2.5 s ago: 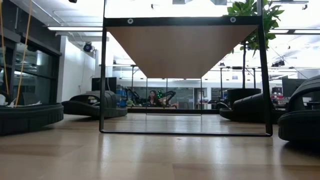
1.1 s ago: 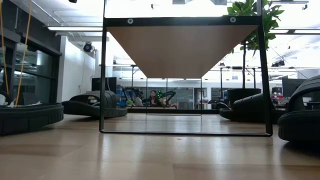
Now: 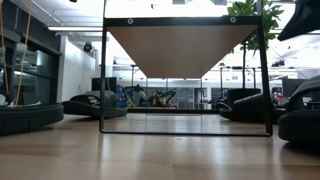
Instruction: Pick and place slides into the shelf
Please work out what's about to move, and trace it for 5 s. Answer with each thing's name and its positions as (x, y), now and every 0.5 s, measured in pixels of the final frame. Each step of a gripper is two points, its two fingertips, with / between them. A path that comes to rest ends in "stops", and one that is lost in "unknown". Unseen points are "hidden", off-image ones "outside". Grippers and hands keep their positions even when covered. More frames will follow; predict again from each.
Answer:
black slide sandal: (269, 109) (269, 109) (269, 109) (269, 109) (269, 109) (269, 109) (268, 108) (268, 102) (271, 85) (268, 59) (260, 33)
right gripper: (278, 38)/(280, 40) (279, 49)/(284, 54) (279, 62)/(285, 68) (270, 78)/(276, 84) (261, 94)/(266, 101) (255, 98)/(260, 104) (256, 99)/(259, 103) (256, 93)/(259, 97) (259, 76)/(262, 79) outside outside

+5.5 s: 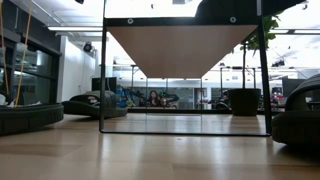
black slide sandal: (251, 7) (233, 5) (215, 5) (211, 7) (203, 7) (194, 8) (190, 8) (186, 8) (187, 8) (186, 9) (181, 15)

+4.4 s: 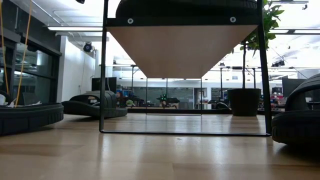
black slide sandal: (187, 8) (181, 15) (182, 13) (183, 14) (184, 15) (184, 16) stops
right gripper: outside (178, 10)/(181, 13) (179, 8)/(182, 10) (178, 9)/(181, 12) (177, 11)/(180, 14) (177, 9)/(181, 13) (178, 8)/(183, 12) (178, 5)/(186, 10) (180, 1)/(191, 4) outside outside

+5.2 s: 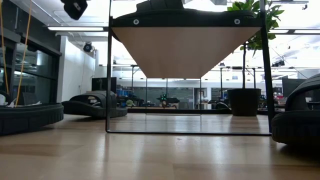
black slide sandal: (26, 118) (26, 118) (26, 118) (26, 118) (26, 118) (26, 118) (26, 118) (26, 117) (26, 117) (25, 113) (23, 108)
left gripper: outside outside outside (29, 48)/(10, 28) (12, 53)/(4, 34) (2, 59)/(0, 42) (2, 71)/(0, 56) (1, 85)/(0, 72) (0, 98)/(0, 90) (0, 98)/(0, 92) (0, 94)/(0, 89)

